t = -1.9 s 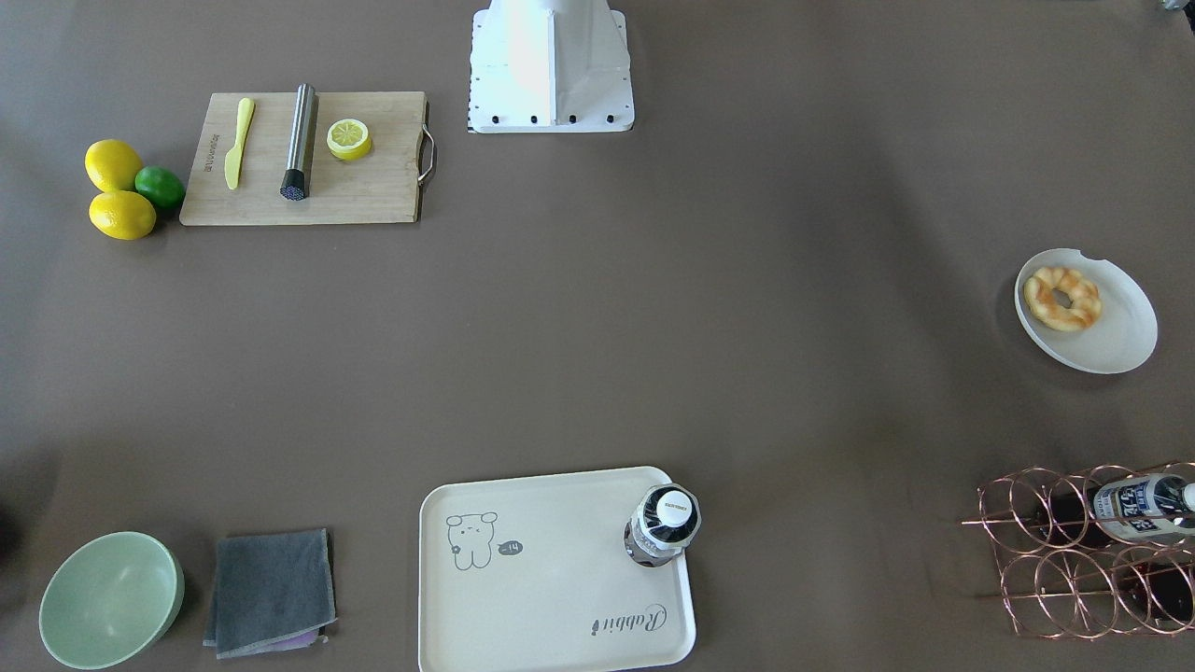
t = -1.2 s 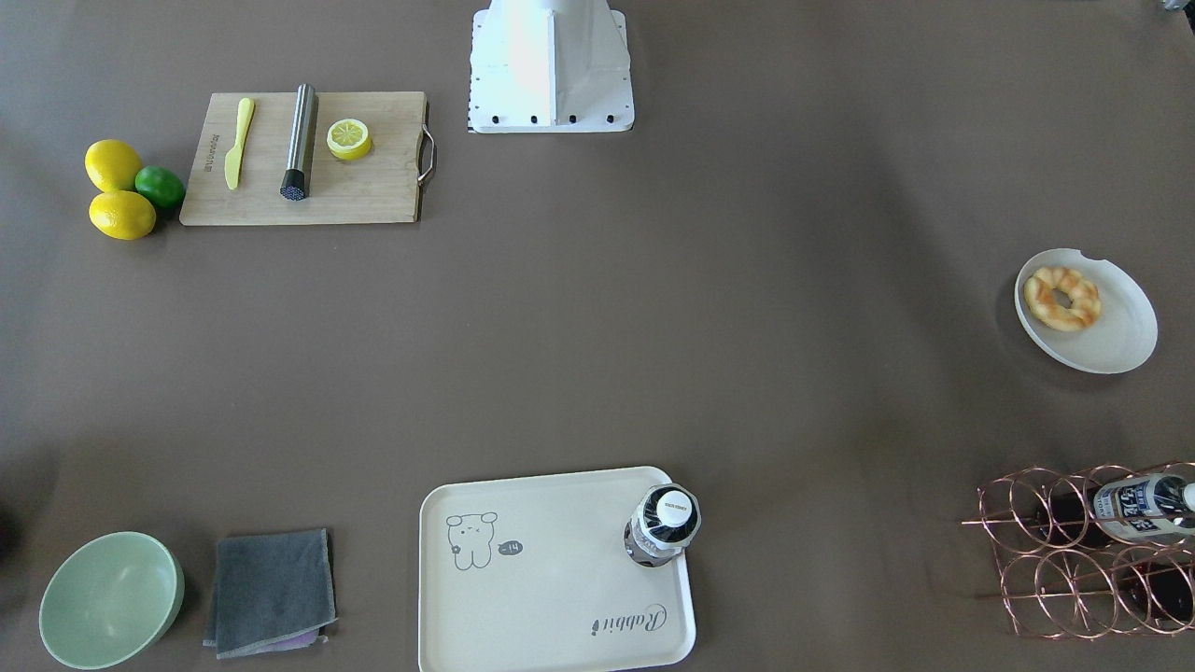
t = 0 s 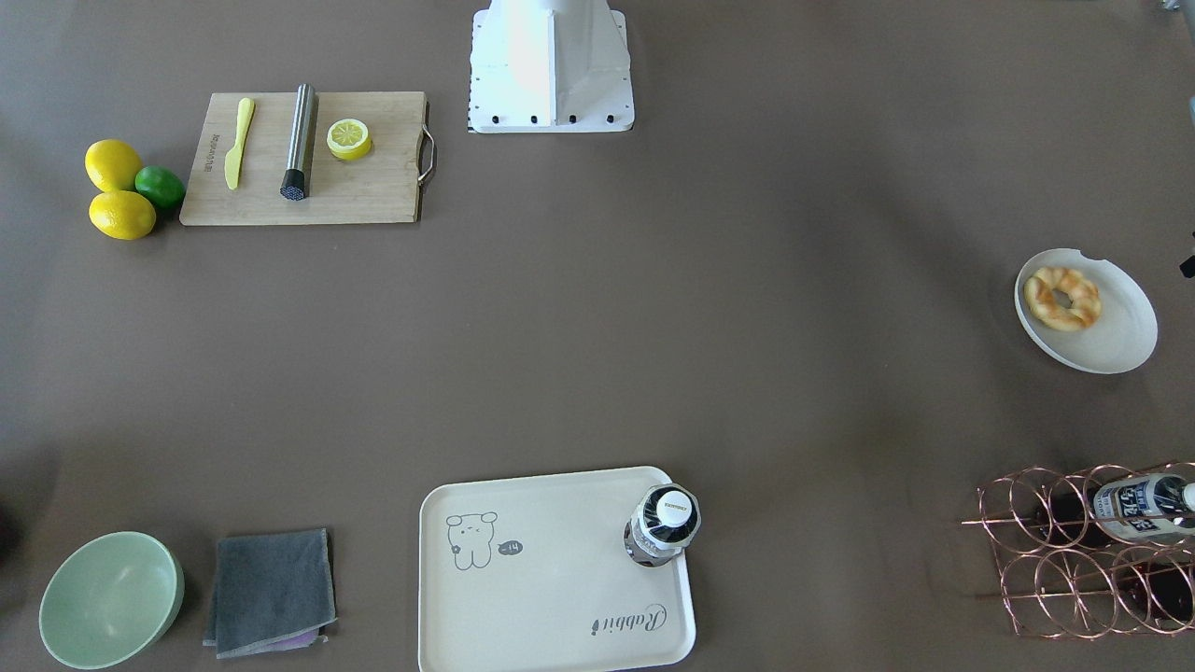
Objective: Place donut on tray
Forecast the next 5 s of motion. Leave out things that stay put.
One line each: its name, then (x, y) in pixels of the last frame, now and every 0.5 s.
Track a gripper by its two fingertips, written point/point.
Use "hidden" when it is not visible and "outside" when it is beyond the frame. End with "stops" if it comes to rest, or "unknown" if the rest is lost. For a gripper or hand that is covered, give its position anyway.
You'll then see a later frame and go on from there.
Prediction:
white plate: (1085, 310) (1085, 310) (1085, 310) (1085, 310) (1085, 310) (1083, 310) (1079, 311) (1076, 312) (1016, 320) (951, 329) (832, 314)
golden twisted donut: (1062, 299) (1062, 299) (1062, 299) (1062, 299) (1062, 299) (1060, 299) (1057, 299) (1053, 299) (991, 308) (924, 318) (808, 305)
robot's left gripper: outside outside/(1183, 280) outside/(1168, 281) outside/(1155, 282) outside/(1156, 297) outside/(1173, 315) (1188, 320)/(1152, 315) (1163, 319)/(1152, 317) (1151, 331)/(1147, 330) (1084, 343)/(1081, 343) (915, 312)/(913, 311)

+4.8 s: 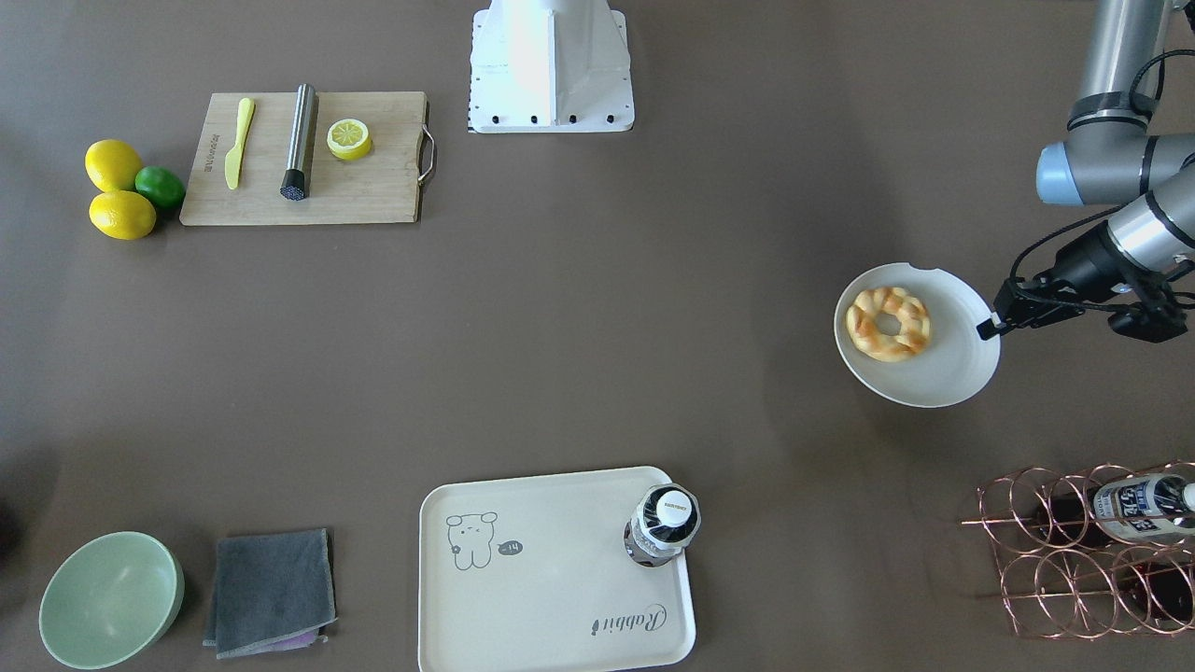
white plate: (917, 334) (738, 292) (560, 250) (465, 231) (387, 218) (379, 222) stops
golden twisted donut: (889, 323) (720, 285) (551, 247) (458, 230) (381, 218) (374, 222) (373, 229) (372, 235) (373, 234) (377, 231) (388, 221)
robot's left gripper: (1003, 331)/(1001, 330) (818, 291)/(815, 290) (631, 257)/(628, 256) (531, 211)/(528, 210) (469, 207)/(465, 207) (464, 228)/(460, 228) (460, 226)/(457, 226) (460, 227)/(457, 227) (462, 229)/(459, 228) (467, 224)/(464, 223) (533, 219)/(489, 209)
robot's right gripper: outside outside outside (87, 270)/(12, 287) (262, 246)/(199, 257) (290, 219)/(234, 231) (312, 221)/(273, 226) (316, 221)/(290, 225) (308, 222)/(306, 222) stops

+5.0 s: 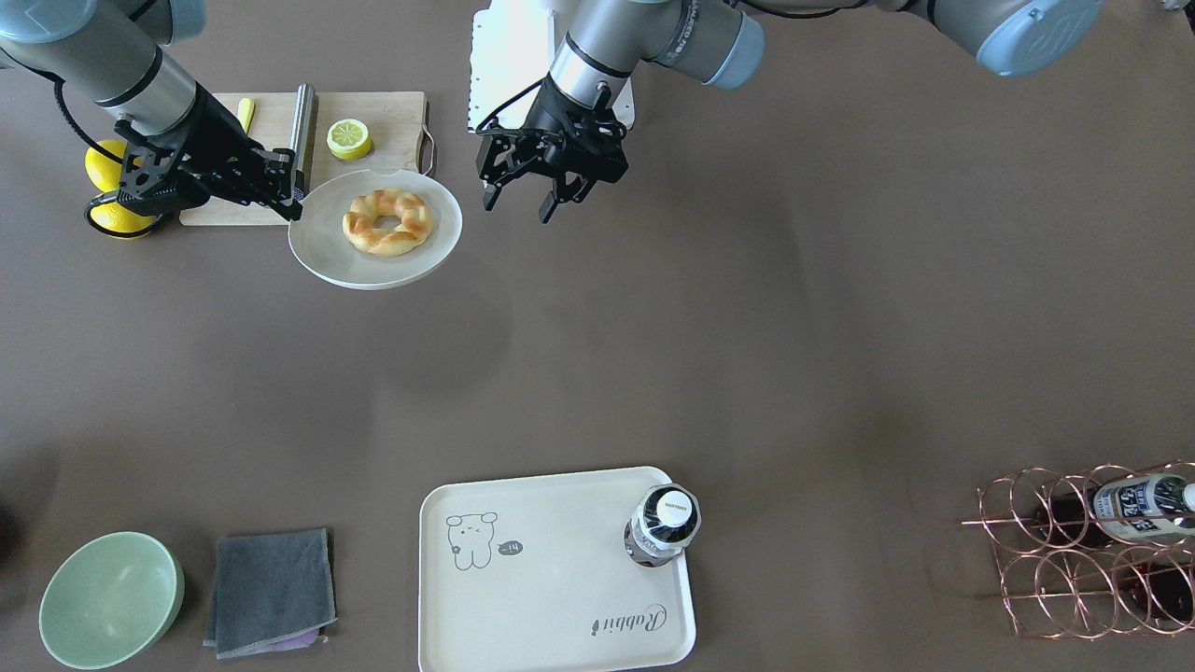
white plate: (375, 230) (357, 302) (339, 374) (380, 475) (446, 534) (510, 571) (517, 572) stops
golden twisted donut: (388, 220) (377, 291) (366, 361) (409, 462) (474, 523) (536, 562) stops
robot's left gripper: (541, 218)/(492, 207) (675, 226)/(612, 211) (766, 246)/(705, 231) (816, 254)/(756, 239) (938, 274)/(877, 255) (1115, 308)/(1051, 284) outside outside outside outside outside
robot's right gripper: (301, 216)/(300, 216) (298, 243)/(297, 243) (276, 317)/(274, 317) (326, 408)/(325, 406) (419, 462)/(418, 460) (476, 492)/(474, 490) (480, 504)/(453, 472) (290, 481)/(242, 439) (8, 398)/outside outside outside

